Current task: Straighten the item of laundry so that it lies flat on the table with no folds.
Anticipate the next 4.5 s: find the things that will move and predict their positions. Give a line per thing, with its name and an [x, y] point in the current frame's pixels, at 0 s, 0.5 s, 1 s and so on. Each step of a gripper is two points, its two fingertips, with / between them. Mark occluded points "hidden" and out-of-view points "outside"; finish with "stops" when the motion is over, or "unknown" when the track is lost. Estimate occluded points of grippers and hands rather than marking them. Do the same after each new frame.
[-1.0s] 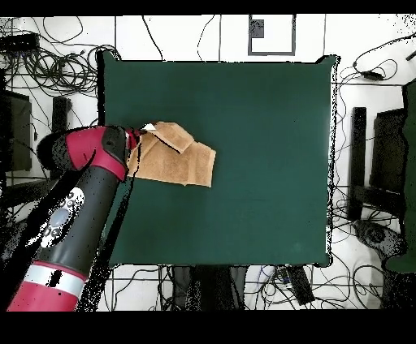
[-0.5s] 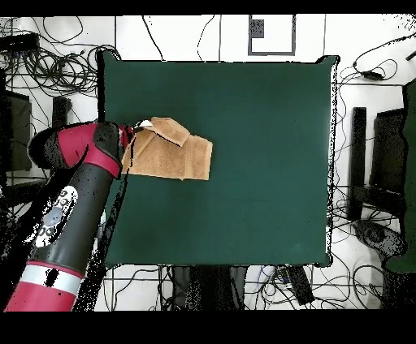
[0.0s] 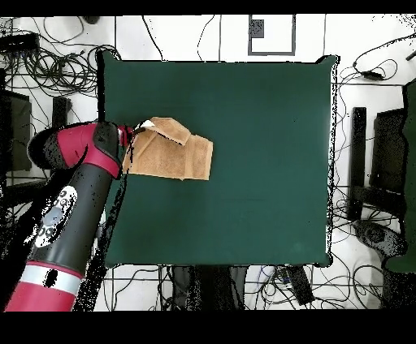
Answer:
gripper: [133, 121]/[144, 125] [133, 121]/[144, 125] [131, 120]/[143, 124] [140, 111]/[153, 117] [148, 111]/[161, 116] [141, 116]/[154, 121] [151, 120]/[165, 125] [168, 113]/[183, 118] stops

